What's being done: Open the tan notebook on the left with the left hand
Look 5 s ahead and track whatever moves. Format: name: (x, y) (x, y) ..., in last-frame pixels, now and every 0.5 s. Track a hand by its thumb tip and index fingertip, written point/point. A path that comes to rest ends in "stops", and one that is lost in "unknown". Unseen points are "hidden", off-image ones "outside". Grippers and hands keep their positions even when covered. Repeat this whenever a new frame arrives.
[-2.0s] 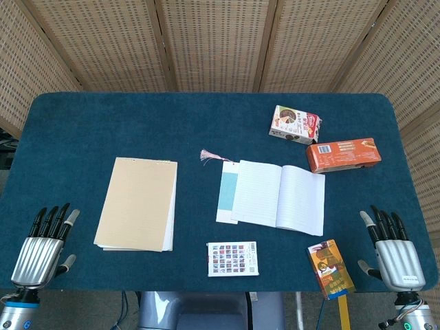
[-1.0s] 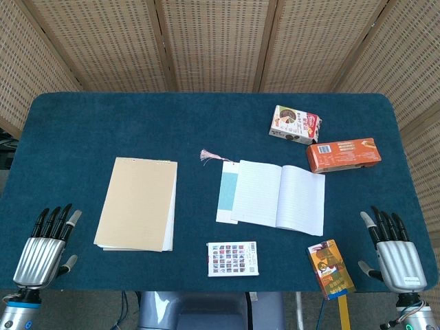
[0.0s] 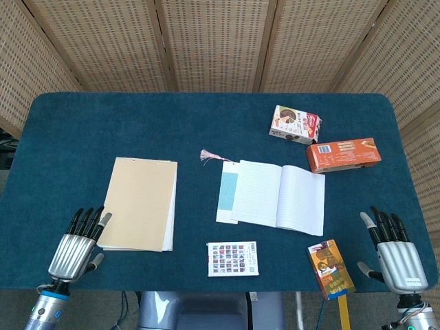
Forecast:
tan notebook: (137, 204) (137, 204) (137, 204) (137, 204) (138, 204) (139, 201) (140, 198) (141, 195) (141, 191) stops
left robot hand: (102, 254)/(110, 214) (115, 251)/(126, 212) (121, 252)/(133, 215) (126, 251)/(137, 214) (129, 248)/(140, 212) (131, 245)/(142, 213) (133, 242)/(144, 212) (134, 239)/(144, 211) (135, 233)/(144, 206) (136, 224)/(146, 197) (137, 216)/(145, 190)

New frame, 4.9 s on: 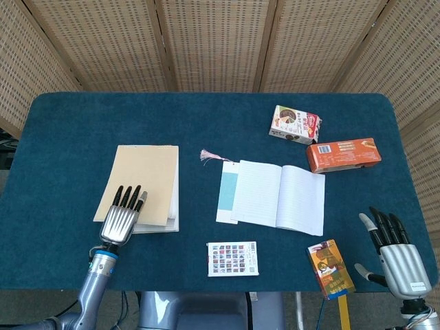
tan notebook: (140, 188) (140, 188) (140, 188) (140, 189) (139, 188) (133, 199) (122, 214) (112, 230) (107, 237) (107, 238) (105, 245)
left robot hand: (137, 218)/(146, 192) (136, 208)/(143, 183) (137, 205)/(142, 186) (136, 203)/(138, 192) (134, 195)/(137, 185) (127, 208)/(130, 197) (116, 222)/(120, 212) (107, 238)/(111, 228) (101, 245)/(104, 235) (100, 247)/(104, 237) (100, 253)/(104, 243)

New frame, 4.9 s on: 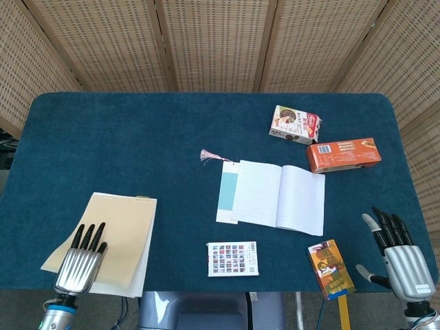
tan notebook: (105, 245) (105, 246) (107, 245) (109, 242) (111, 236) (112, 230) (114, 227) (116, 229) (116, 228) (116, 224) (115, 216)
left robot hand: (100, 254)/(104, 243) (100, 251)/(104, 241) (107, 228)/(111, 218) (115, 207)/(119, 196) (119, 188)/(123, 177) (121, 172)/(123, 160) (124, 163)/(127, 152) (125, 168)/(128, 157) (126, 175)/(128, 153) (125, 183)/(127, 139) (115, 164)/(113, 116)

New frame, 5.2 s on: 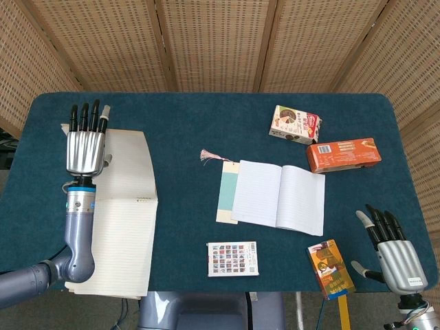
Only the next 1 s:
tan notebook: (115, 212) (123, 206) (123, 206)
left robot hand: (110, 155)/(107, 106) (109, 156)/(107, 107) (108, 199)/(105, 150)

